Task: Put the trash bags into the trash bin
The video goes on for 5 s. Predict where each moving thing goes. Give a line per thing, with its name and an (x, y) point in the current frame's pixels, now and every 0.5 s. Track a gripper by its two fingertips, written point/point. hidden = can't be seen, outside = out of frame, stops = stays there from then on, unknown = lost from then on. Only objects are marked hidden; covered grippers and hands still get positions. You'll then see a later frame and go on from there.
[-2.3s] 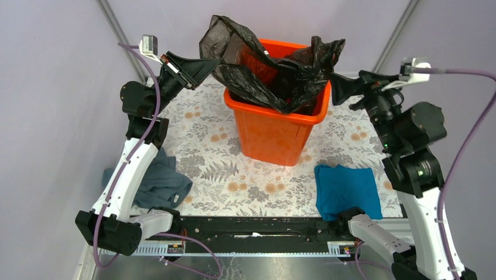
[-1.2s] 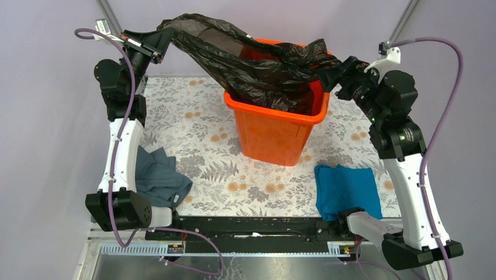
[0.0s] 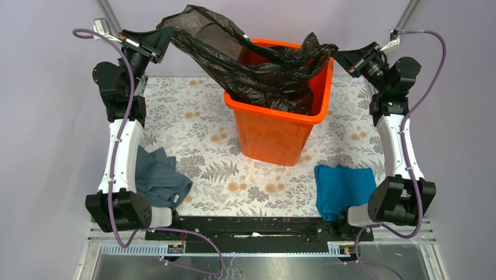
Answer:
black trash bag: (250, 63) (280, 70) (283, 73) (282, 83) (281, 90) (277, 95) (278, 94) (281, 93) (281, 93) (282, 98) (281, 100)
robot's left gripper: (171, 26)/(171, 26) (246, 47)/(246, 47) (220, 40)/(220, 40) (200, 67)/(200, 67) (202, 92)/(202, 92) (204, 111)/(204, 111) (206, 114)/(206, 114) stops
robot's right gripper: (332, 53)/(332, 53) (351, 36)/(351, 36) (373, 37)/(373, 37) (379, 77)/(379, 77) (377, 85)/(377, 85) (367, 110)/(367, 110) (347, 107)/(367, 114) (339, 108)/(351, 123) (340, 101)/(342, 107) (337, 126)/(337, 126) (337, 127)/(337, 127)

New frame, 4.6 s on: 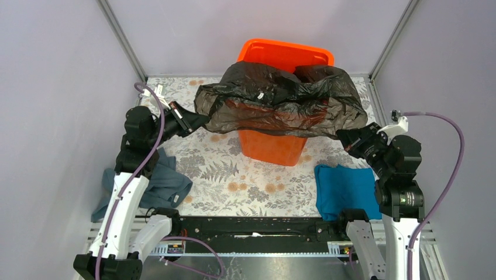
robot's left gripper: (208, 117)/(208, 117) (212, 113)/(213, 113) (181, 121)/(198, 116) (191, 92)/(211, 98) (215, 79)/(234, 91) (212, 70)/(220, 72) (210, 59)/(222, 58) (196, 59)/(219, 64) (260, 70)/(278, 95) (245, 44)/(266, 67) (245, 45)/(259, 57)
robot's right gripper: (338, 130)/(338, 130) (335, 122)/(337, 123) (344, 131)/(363, 135) (340, 110)/(360, 103) (338, 83)/(352, 77) (349, 74)/(349, 74) (341, 66)/(352, 66) (333, 75)/(354, 68) (305, 62)/(320, 53) (316, 37)/(317, 37) (307, 55)/(318, 52)

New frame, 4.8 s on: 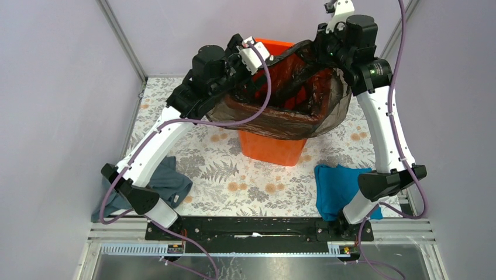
robot's left gripper: (248, 51)/(266, 74) (247, 39)/(257, 46) (249, 34)/(257, 39) (249, 39)/(257, 44) (226, 55)/(248, 75) (227, 52)/(246, 69) (227, 43)/(246, 58) (236, 42)/(247, 50) (237, 39)/(247, 45) (232, 38)/(249, 47) (233, 34)/(246, 42)
robot's right gripper: (310, 46)/(314, 45) (303, 71)/(325, 53) (293, 72)/(306, 46) (299, 49)/(299, 49) (295, 51)/(295, 51) (303, 49)/(303, 49) (304, 47)/(304, 47) (302, 52)/(317, 44) (301, 72)/(324, 56) (320, 47)/(320, 47) (326, 36)/(326, 36)

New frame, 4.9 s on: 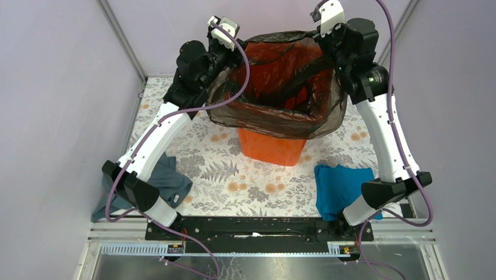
robot's left gripper: (233, 34)/(247, 42) (236, 31)/(240, 33) (236, 34)/(237, 34) (237, 43)/(237, 43) (237, 61)/(237, 61) (219, 65)/(222, 61) (205, 79)/(210, 68) (222, 88)/(222, 82) (232, 101)/(232, 101) (236, 112)/(236, 112) (229, 112)/(234, 108)
robot's right gripper: (326, 35)/(326, 35) (322, 43)/(322, 43) (327, 41)/(328, 41) (326, 45)/(328, 45) (328, 57)/(328, 58) (339, 59)/(344, 71) (340, 75)/(350, 86) (327, 92)/(329, 99) (318, 97)/(318, 98) (322, 102)/(328, 108) (330, 44)/(350, 46)

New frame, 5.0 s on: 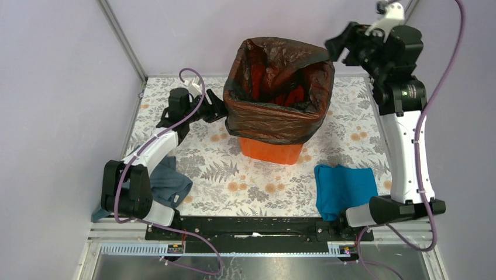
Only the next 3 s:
robot's left gripper: (229, 112)/(234, 108) (221, 116)/(232, 112) (219, 114)/(230, 110) (219, 115)/(230, 111) (213, 113)/(227, 108) (189, 92)/(207, 89) (167, 78)/(183, 94)
robot's right gripper: (325, 42)/(344, 43) (266, 69)/(277, 66) (288, 65)/(304, 60) (277, 74)/(298, 68) (287, 82)/(312, 76) (310, 82)/(335, 76) (367, 111)/(391, 112)

